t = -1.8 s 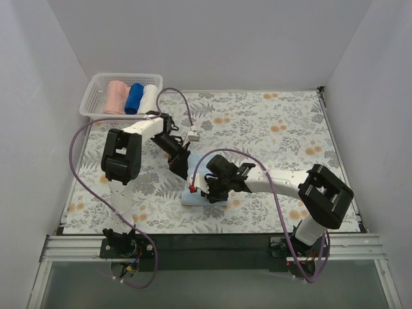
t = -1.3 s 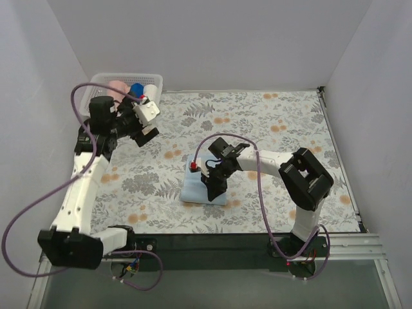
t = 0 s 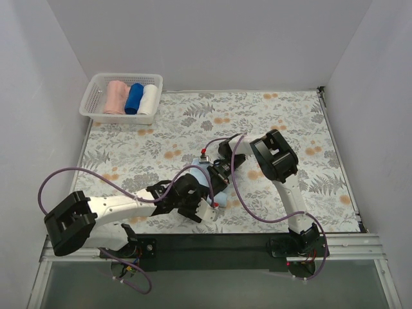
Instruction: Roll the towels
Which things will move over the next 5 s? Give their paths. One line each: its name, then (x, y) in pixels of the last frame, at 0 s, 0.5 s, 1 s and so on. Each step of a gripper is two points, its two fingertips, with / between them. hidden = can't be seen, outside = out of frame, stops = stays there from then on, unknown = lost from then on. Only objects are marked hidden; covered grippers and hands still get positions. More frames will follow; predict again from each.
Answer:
light blue towel: (206, 182) (207, 183) (210, 185) (210, 185) (209, 187) (208, 189) (208, 191) (208, 193) stops
robot's left gripper: (201, 189)/(196, 206) (203, 192)/(201, 198) (204, 198)/(202, 204) (205, 195)/(204, 200) (205, 195)/(205, 198) (203, 201)/(203, 202) (201, 202)/(201, 203) (195, 188)/(195, 193) (176, 159)/(178, 170) (189, 188)/(186, 206) (201, 190)/(197, 205)
robot's right gripper: (210, 199)/(210, 199) (211, 199)/(211, 199) (225, 163)/(229, 159) (260, 118)/(280, 99) (246, 181)/(252, 159) (220, 205)/(219, 184) (212, 203)/(211, 197) (210, 201)/(210, 199) (210, 201)/(210, 199) (211, 204)/(211, 204) (212, 203)/(212, 203)

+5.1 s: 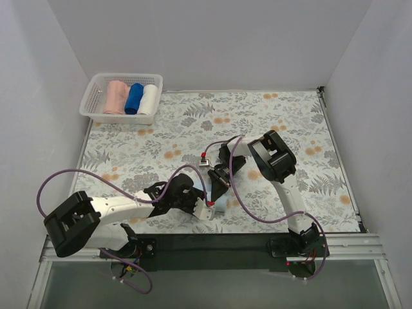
robot's left gripper: (200, 193)/(198, 203) (201, 201)/(199, 208) (203, 200)/(202, 206) (204, 199)/(203, 202) (204, 199)/(203, 202) (199, 188)/(198, 194) (174, 158)/(178, 178) (192, 180)/(188, 205) (203, 182)/(198, 202) (203, 185)/(199, 203) (205, 193)/(201, 204)
robot's right gripper: (212, 203)/(212, 203) (220, 188)/(222, 186) (242, 167)/(244, 159) (229, 198)/(231, 183) (219, 202)/(220, 188) (218, 197)/(218, 195) (214, 195)/(214, 193) (212, 194)/(212, 192) (211, 195)/(211, 194) (214, 198)/(213, 198) (212, 200)/(212, 200)

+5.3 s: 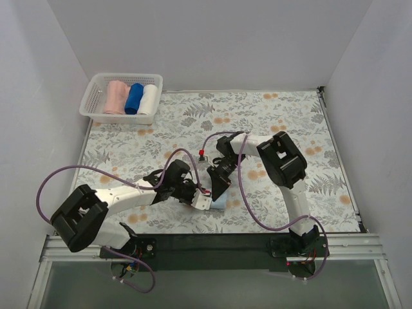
light blue towel: (205, 198) (188, 187) (135, 101) (106, 90) (101, 96) (101, 100) (105, 100) (105, 101) (106, 101) (106, 101) hidden
pink rolled towel: (117, 97) (117, 97) (117, 97) (117, 97) (117, 97) (120, 97) (124, 98) stops
robot's left gripper: (204, 196)/(203, 200) (185, 184)/(185, 189) (132, 103)/(135, 105) (98, 89)/(102, 90) (95, 94)/(99, 96) (101, 100)/(105, 102) (106, 104)/(110, 105) (104, 105)/(113, 108) (99, 100)/(114, 106) (93, 75)/(113, 84) (144, 81)/(162, 96)
robot's right gripper: (212, 200)/(212, 199) (225, 174)/(228, 167) (236, 165)/(241, 159) (236, 168)/(241, 163) (236, 168)/(240, 163) (235, 169)/(240, 164) (235, 169)/(240, 165) (235, 169)/(240, 165) (235, 169)/(239, 165) (236, 166)/(240, 161) (257, 142)/(270, 135)

